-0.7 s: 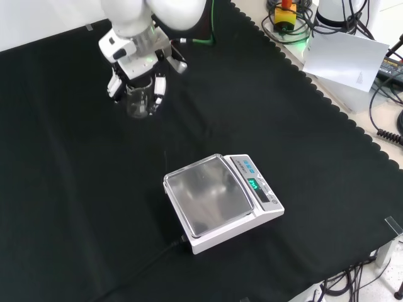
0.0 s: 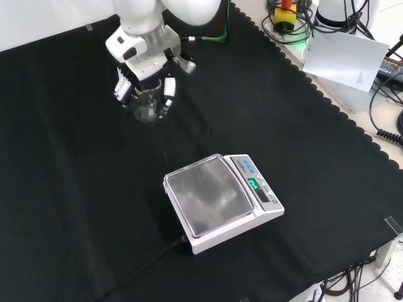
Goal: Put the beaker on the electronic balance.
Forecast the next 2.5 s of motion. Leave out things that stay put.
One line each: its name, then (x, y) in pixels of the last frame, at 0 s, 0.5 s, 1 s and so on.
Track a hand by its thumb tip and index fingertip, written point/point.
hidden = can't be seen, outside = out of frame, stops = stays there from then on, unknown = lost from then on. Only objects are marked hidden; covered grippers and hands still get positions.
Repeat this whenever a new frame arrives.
clear glass beaker: (147, 101) (173, 125) (186, 144) (199, 162) (209, 176) (207, 174)
white robot hand: (160, 116)/(128, 106) (190, 140)/(156, 135) (204, 156)/(171, 155) (218, 172)/(186, 176) (228, 184)/(196, 193) (225, 180)/(191, 196)

